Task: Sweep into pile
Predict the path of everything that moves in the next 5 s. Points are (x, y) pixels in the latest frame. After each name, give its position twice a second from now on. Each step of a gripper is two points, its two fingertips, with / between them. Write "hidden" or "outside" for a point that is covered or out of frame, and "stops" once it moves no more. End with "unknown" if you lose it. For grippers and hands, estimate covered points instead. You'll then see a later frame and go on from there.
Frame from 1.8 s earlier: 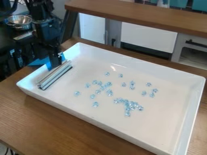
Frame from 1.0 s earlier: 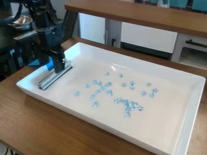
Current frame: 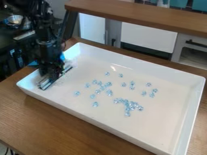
silver metal bar: (55, 75) (64, 85) (76, 89) (93, 95) (110, 102) (122, 102) (131, 100) (140, 97) (118, 84) (89, 70) (87, 73)
light blue glass beads: (119, 94) (119, 94) (120, 94) (125, 96) (131, 99) (136, 104) (142, 110) (148, 116) (149, 117) stops
black robot gripper: (45, 75)/(54, 80) (53, 86)/(61, 93) (65, 91)/(73, 98) (83, 97)/(92, 104) (101, 103)/(111, 110) (112, 104)/(122, 110) (119, 101)/(128, 107) (125, 98)/(134, 104) (106, 85)/(114, 90) (80, 70)/(88, 74) (80, 74)/(89, 80)

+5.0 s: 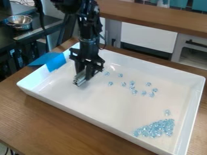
silver metal bar: (87, 73) (90, 76) (109, 83) (123, 85) (136, 87) (143, 91) (141, 99) (139, 108) (147, 121) (149, 130) (123, 94)
light blue glass beads: (149, 117) (149, 117) (151, 117) (152, 118) (154, 119) (154, 122) (147, 129) (142, 138) (144, 144) (143, 148) (142, 149)
white rectangular tray: (118, 94) (118, 94) (118, 94) (118, 94) (118, 94) (118, 95) (114, 99) (111, 102) (110, 103) (109, 104) (108, 104)
black robot gripper: (80, 74)/(89, 80) (83, 76)/(92, 81) (102, 83)/(111, 89) (114, 85)/(122, 91) (126, 87)/(133, 93) (132, 90)/(138, 97) (129, 96)/(133, 104) (127, 104)/(130, 113) (134, 117)/(138, 127) (135, 125)/(140, 136) (109, 93)/(115, 102)

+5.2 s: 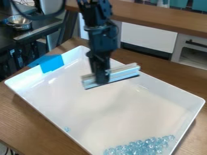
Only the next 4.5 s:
silver metal bar: (111, 76) (80, 88) (78, 97) (78, 105) (88, 109) (105, 119) (106, 108) (103, 91) (79, 69) (65, 76)
light blue glass beads: (142, 149) (142, 149) (142, 149) (142, 149) (145, 146) stops
black robot gripper: (97, 76)/(102, 84) (69, 88)/(74, 96) (66, 98)/(71, 106) (65, 107)/(71, 116) (75, 110)/(81, 119) (91, 121)/(99, 131) (93, 110)/(102, 119) (91, 93)/(100, 99) (67, 70)/(77, 77) (54, 77)/(63, 83)

